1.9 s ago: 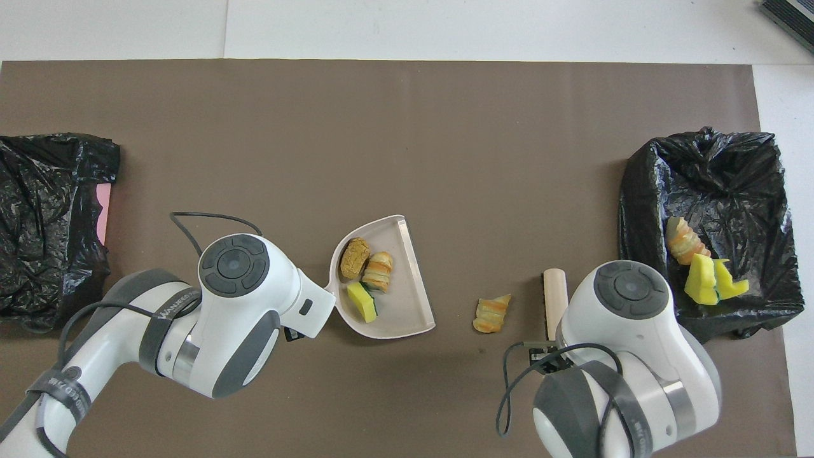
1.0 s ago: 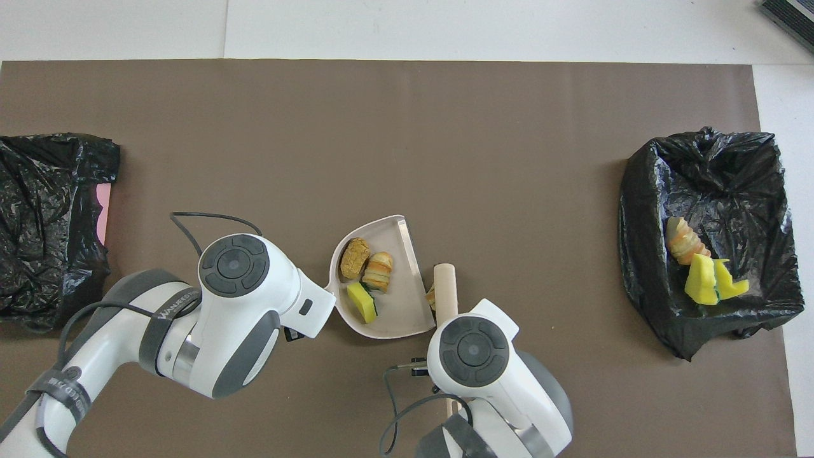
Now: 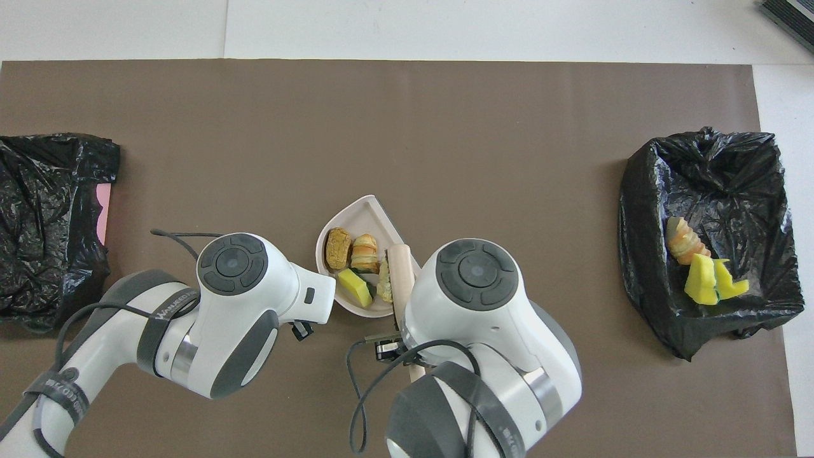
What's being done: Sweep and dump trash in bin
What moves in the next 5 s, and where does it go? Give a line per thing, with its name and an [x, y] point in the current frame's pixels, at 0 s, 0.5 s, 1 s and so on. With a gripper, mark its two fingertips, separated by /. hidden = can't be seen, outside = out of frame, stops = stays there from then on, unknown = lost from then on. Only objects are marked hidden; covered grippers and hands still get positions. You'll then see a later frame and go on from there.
beige dustpan: [355, 261] [309, 229] [195, 194] [75, 201] [20, 203] [6, 221] [10, 234] hidden hidden [15, 210] [75, 146]
beige hand brush: [410, 328] [436, 336] [429, 364] [394, 374] [379, 378] [365, 376] stops
pale croissant piece: [385, 279] [343, 232] [235, 178] [114, 175] [23, 196] hidden [8, 239] [48, 226] stops
orange striped croissant piece: [365, 253] [308, 214] [193, 173] [86, 176] hidden hidden hidden [22, 219] [17, 221] hidden [17, 221]
brown bread nugget: [337, 248] [277, 218] [156, 188] [47, 195] hidden hidden hidden [1, 218] hidden hidden hidden
yellow-green sponge piece: [355, 288] [311, 248] [207, 205] [103, 205] hidden hidden hidden [25, 261] [35, 261] stops
robot's left gripper: [300, 313]/[291, 300] [267, 287]/[253, 278] [160, 264]/[141, 261] outside outside outside outside outside outside outside [3, 219]/outside
robot's right gripper: [426, 356]/[411, 358] [452, 368]/[436, 370] [443, 396]/[427, 398] [401, 403]/[386, 405] [381, 402]/[368, 402] [373, 396]/[360, 397] [380, 396]/[350, 397] [399, 381]/[346, 382] [451, 340]/[391, 346] [503, 302]/[440, 314] [586, 253]/[523, 272]

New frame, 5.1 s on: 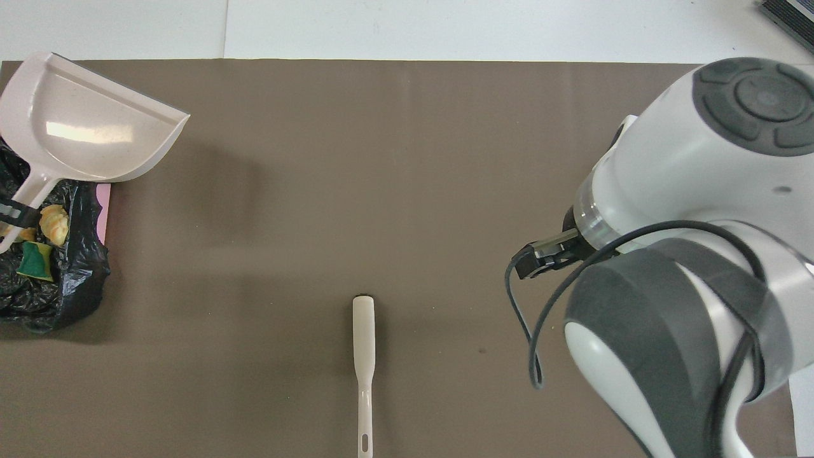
beige dustpan: [84, 137] [209, 147] [339, 164] [359, 163] [382, 176] stops
robot's left gripper: [28, 219]/[7, 211] [218, 215]/[199, 215] [358, 228]/[342, 229] [380, 229]/[365, 230] [393, 233]/[378, 234] [384, 215]/[339, 221] [317, 221]/[268, 230] [238, 219]/[188, 226] [140, 221]/[80, 222] [90, 219]/[19, 216] [75, 228]/outside
robot's right gripper: [595, 248]/[532, 268] [710, 214]/[640, 233] [791, 216]/[719, 216] [812, 224]/[740, 218] [805, 218]/[733, 214] stops

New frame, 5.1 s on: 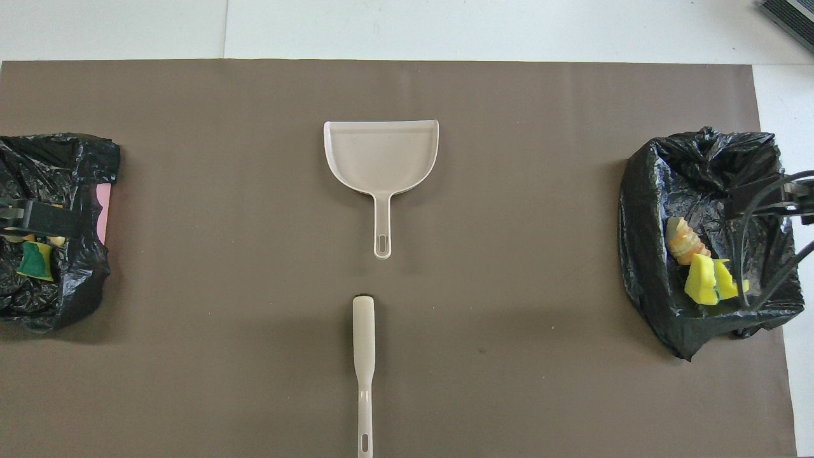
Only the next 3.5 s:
robot's left gripper: [73, 229]/outside [66, 229]/outside [62, 229]/outside [49, 229]/outside [44, 229]/outside [46, 229]/outside [53, 229]/outside [54, 229]/outside
robot's right gripper: [803, 215]/[731, 211] [803, 215]/[731, 211] [803, 215]/[731, 211] [803, 215]/[731, 211] [803, 215]/[731, 211] [807, 215]/[734, 211] [813, 220]/[739, 216] outside/[742, 230]

